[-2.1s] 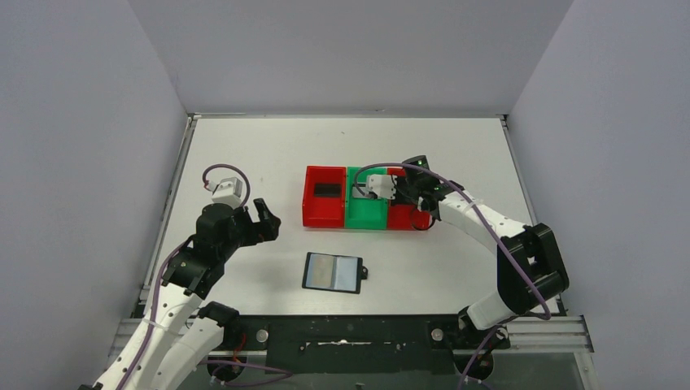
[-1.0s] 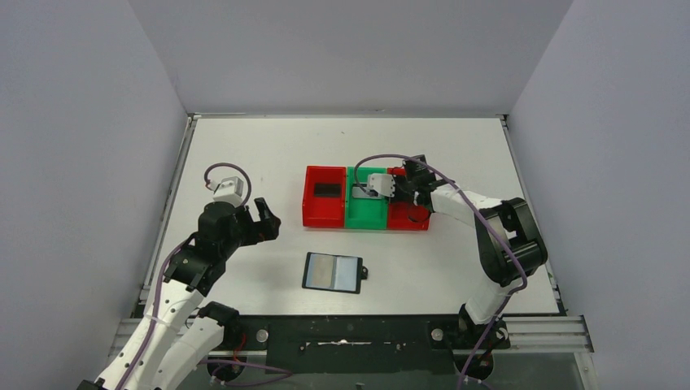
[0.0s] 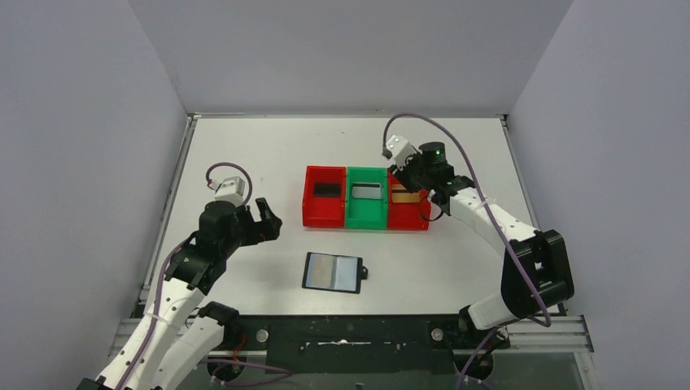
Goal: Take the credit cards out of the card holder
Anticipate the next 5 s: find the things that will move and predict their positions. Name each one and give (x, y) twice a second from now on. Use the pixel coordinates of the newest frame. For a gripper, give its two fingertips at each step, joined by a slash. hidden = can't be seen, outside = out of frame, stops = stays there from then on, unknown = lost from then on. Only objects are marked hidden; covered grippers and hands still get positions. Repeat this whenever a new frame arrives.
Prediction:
right gripper: (395, 178)/(405, 191) (397, 191)/(408, 199) (397, 197)/(407, 203) (396, 194)/(407, 200) (397, 190)/(409, 196) (397, 187)/(414, 193) (382, 185)/(439, 172) (357, 235)/(406, 228) (319, 262)/(360, 262) (303, 269)/(336, 271) (311, 268)/(336, 271)

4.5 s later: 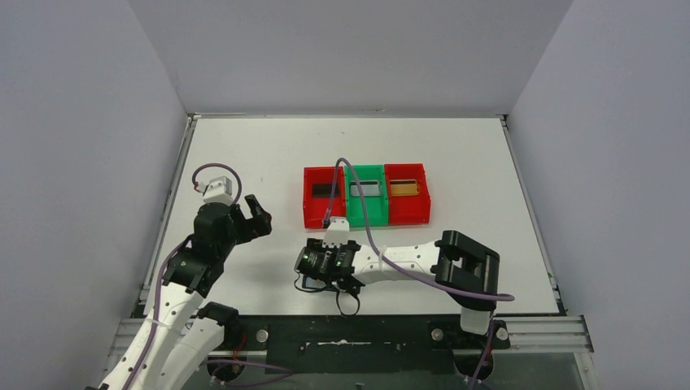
left gripper: (250, 195)/(271, 218) (252, 195)/(272, 218) (253, 196)/(273, 219) (270, 204)/(295, 230) (298, 221)/(324, 256) (303, 224)/(328, 257) (285, 212)/(310, 238) (262, 211)/(287, 228) (262, 211)/(286, 228) (264, 210)/(287, 229) (271, 212)/(293, 232)
right gripper: (302, 269)/(336, 271) (311, 268)/(336, 271) (319, 268)/(335, 271) (330, 267)/(339, 271) (338, 266)/(348, 271) (348, 266)/(361, 269) (343, 263)/(369, 262) (347, 222)/(380, 219) (328, 209)/(358, 207) (323, 214)/(354, 212) (318, 238)/(352, 237)

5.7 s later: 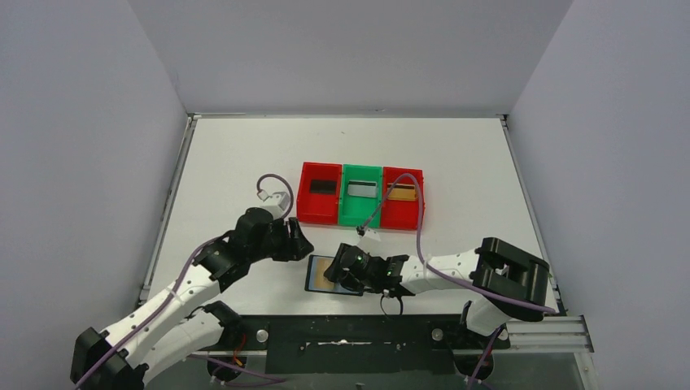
left gripper: (294, 219)/(314, 248) (312, 236)/(327, 271) (312, 243)/(323, 279) (310, 247)/(320, 281) (309, 246)/(319, 280) (313, 240)/(323, 274) (318, 241)/(327, 276) (315, 242)/(324, 276) (316, 236)/(327, 268) (318, 235)/(330, 268) (318, 241)/(331, 275)
right gripper: (326, 274)/(335, 278) (333, 274)/(338, 278) (332, 273)/(337, 277) (333, 273)/(337, 277) (338, 274)/(342, 277) stops

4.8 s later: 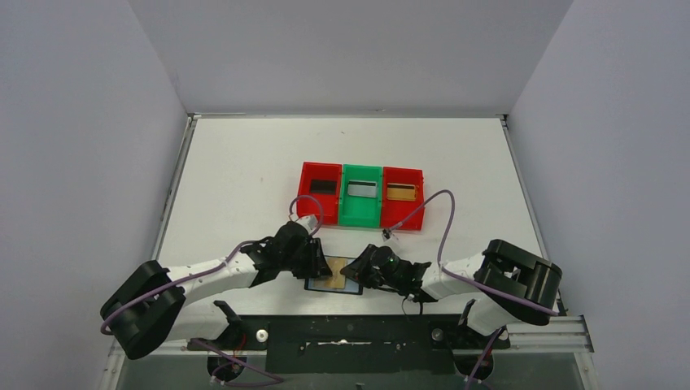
gold card: (335, 274) (335, 274) (334, 274) (334, 274) (335, 273) (336, 273) (336, 272) (349, 261) (367, 228) hidden (400, 192)
left gripper: (319, 240)/(331, 275) (317, 241)/(330, 276) (315, 241)/(328, 275) (315, 241)/(328, 275) (315, 241)/(328, 275) (314, 241)/(327, 275) (313, 241)/(325, 274) (309, 234)/(322, 266) (290, 206)/(308, 232) (262, 203)/(281, 220) (265, 204)/(281, 221)
right gripper: (341, 270)/(344, 275) (334, 265)/(339, 270) (338, 271)/(341, 275) (338, 271)/(340, 275) (339, 271)/(341, 274) (340, 270)/(342, 273) (340, 267)/(343, 272) (353, 257)/(356, 261) (372, 224)/(375, 228) (388, 199)/(393, 203) (395, 187)/(400, 191)

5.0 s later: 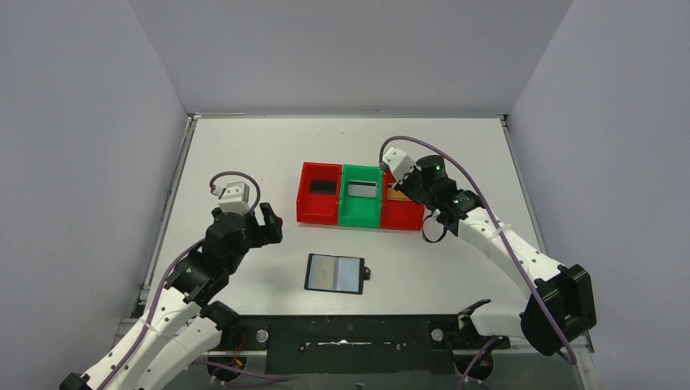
left gripper: (265, 204)/(281, 221) (266, 204)/(282, 221) (267, 204)/(283, 222) (268, 204)/(284, 222) (269, 204)/(284, 222) (270, 204)/(284, 223) (267, 203)/(282, 222) (261, 202)/(275, 219) (253, 201)/(268, 216) stops
right gripper: (396, 186)/(400, 191) (396, 188)/(399, 193) (396, 190)/(397, 196) (395, 191)/(396, 196) (394, 190)/(396, 196) (391, 186)/(397, 195) (370, 186)/(400, 187) (320, 262)/(357, 261) (300, 269)/(337, 270) (297, 272)/(326, 274) (299, 271)/(324, 274)

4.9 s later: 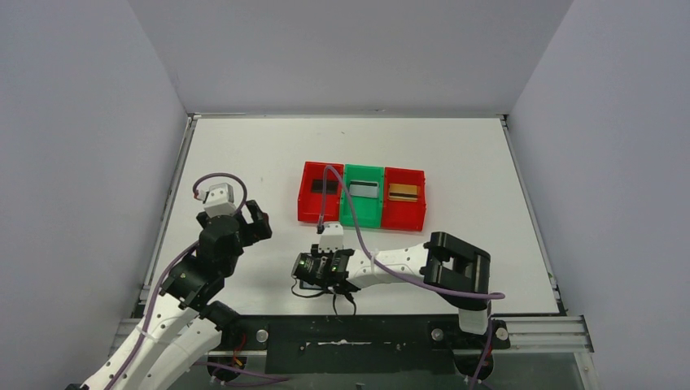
left gripper: (251, 200)/(267, 215) (269, 210)/(288, 232) (287, 220)/(308, 248) (300, 227)/(324, 262) (306, 233)/(326, 268) (310, 234)/(328, 270) (316, 234)/(334, 270) (321, 234)/(339, 270) (328, 228)/(346, 264) (300, 221)/(321, 254) (280, 221)/(305, 253)
right gripper: (298, 271)/(323, 274) (308, 270)/(327, 274) (319, 268)/(331, 274) (327, 267)/(334, 274) (328, 266)/(335, 273) (331, 266)/(339, 273) (334, 266)/(342, 273) (344, 264)/(352, 271) (357, 257)/(368, 267) (347, 256)/(359, 269) (329, 261)/(341, 272)

